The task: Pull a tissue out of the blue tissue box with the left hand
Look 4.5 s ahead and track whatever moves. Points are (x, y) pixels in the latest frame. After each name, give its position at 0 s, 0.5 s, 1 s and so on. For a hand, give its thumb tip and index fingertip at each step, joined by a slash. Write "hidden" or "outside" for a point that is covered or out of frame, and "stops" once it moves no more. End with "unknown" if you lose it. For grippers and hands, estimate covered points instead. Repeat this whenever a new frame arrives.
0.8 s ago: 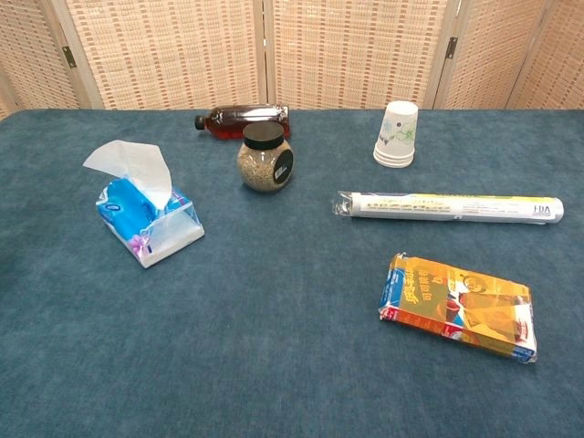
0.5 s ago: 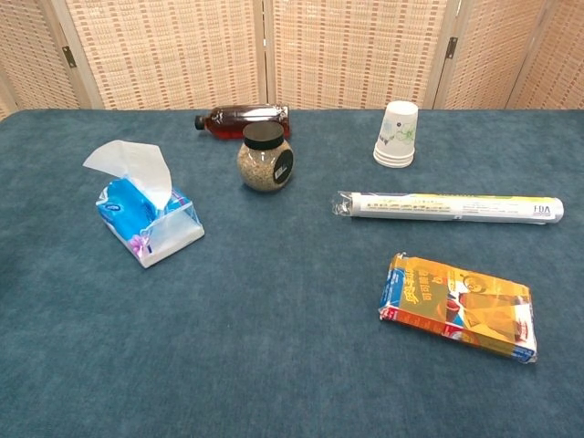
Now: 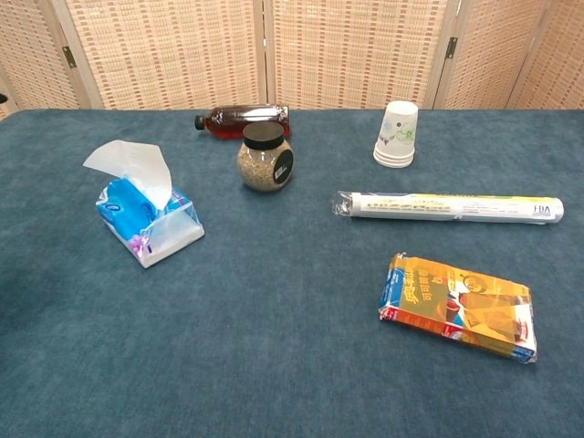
blue tissue pack: (150, 221) (150, 221) (150, 221) (150, 221) (150, 221) (150, 199) (140, 181) (99, 229) (104, 231) (104, 231)
white tissue: (136, 169) (136, 169) (136, 169) (135, 170) (138, 163) (124, 123) (96, 92) (75, 142) (73, 82) (48, 115)
left robot hand: outside (119, 200)/(167, 114) (132, 183)/(175, 114) (137, 170)/(159, 139) (132, 153)/(143, 139) (103, 83)/(115, 74) (70, 28)/(80, 22) (79, 111)/(90, 93) outside outside

